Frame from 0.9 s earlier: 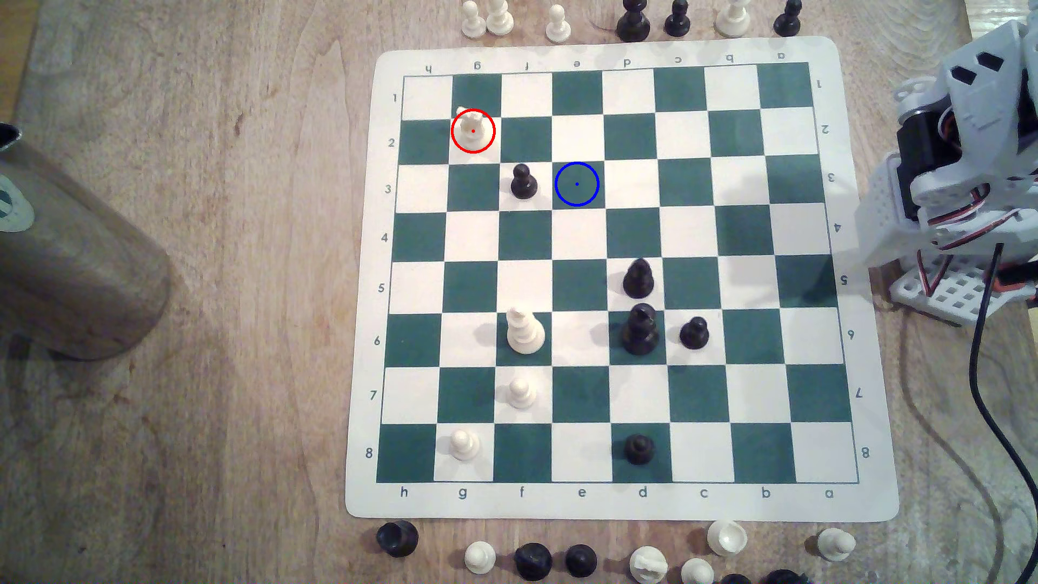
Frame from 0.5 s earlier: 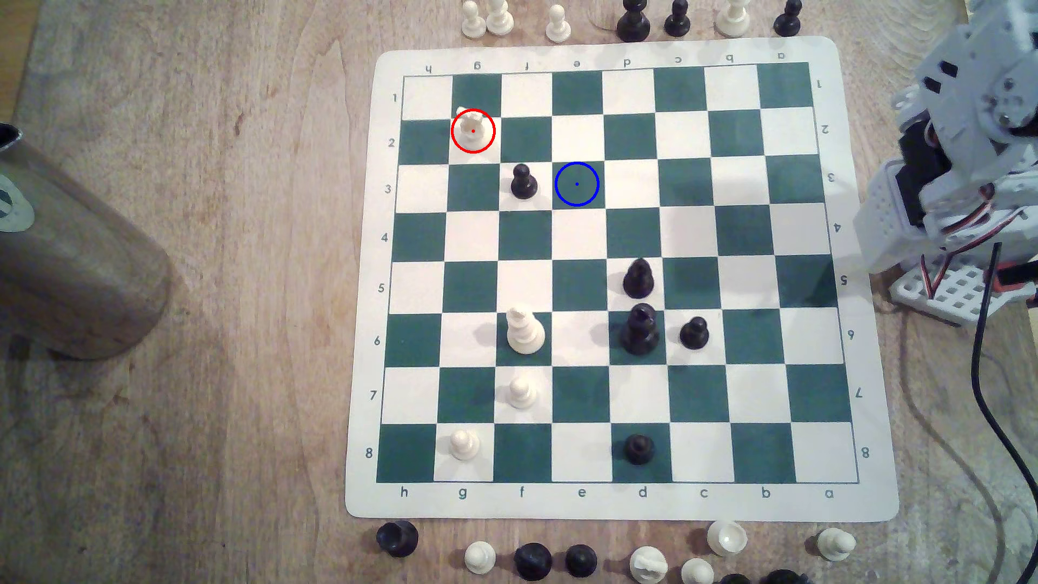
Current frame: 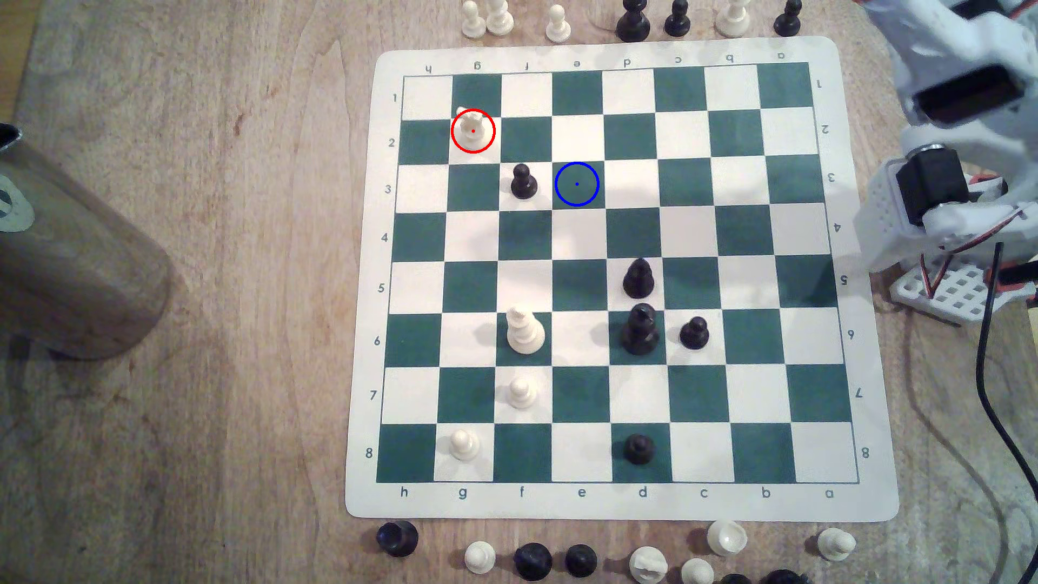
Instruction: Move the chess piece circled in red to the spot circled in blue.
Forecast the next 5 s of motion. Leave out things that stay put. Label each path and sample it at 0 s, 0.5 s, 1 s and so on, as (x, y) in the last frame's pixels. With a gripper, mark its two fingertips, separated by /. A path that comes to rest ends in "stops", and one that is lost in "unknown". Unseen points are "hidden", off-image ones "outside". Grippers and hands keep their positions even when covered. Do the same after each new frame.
white chess knight: (472, 128) (472, 128) (472, 128) (472, 128) (472, 128) (472, 128) (472, 128) (472, 128) (474, 128) (475, 118) (511, 114)
gripper: outside (630, 102)/(630, 101) (536, 91)/(537, 90) (485, 96)/(494, 73) (482, 141)/(490, 118) (468, 132)/(476, 110) (447, 137)/(454, 117) (450, 133)/(454, 121) (448, 140)/(449, 136) (449, 134)/(451, 130) (470, 106)/(471, 101)

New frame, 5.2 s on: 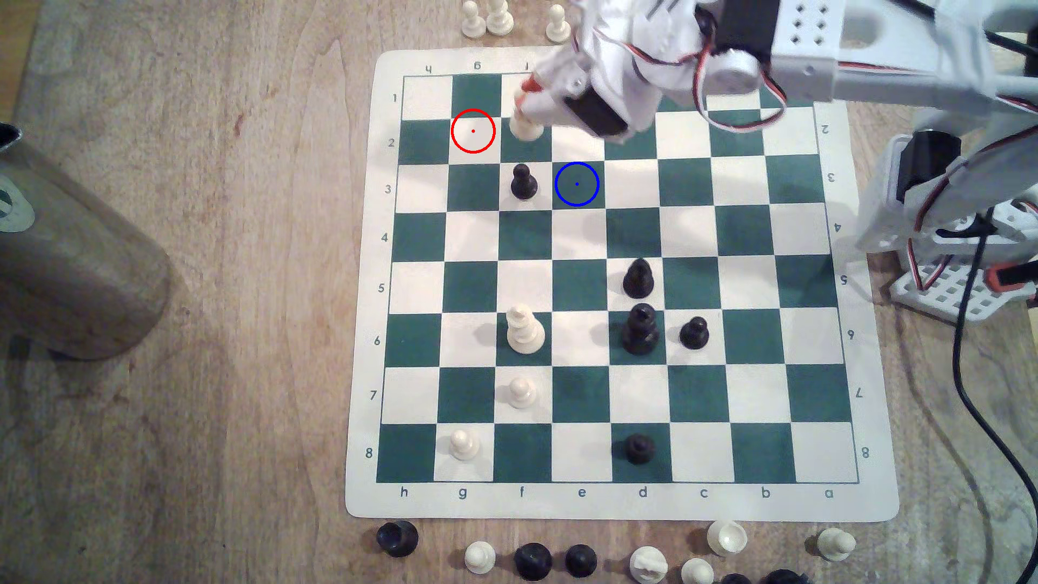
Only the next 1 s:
white chess knight: (525, 112) (579, 164) (577, 178)
gripper: (508, 124)/(510, 118) (559, 170)/(560, 165) (554, 186)/(555, 181)

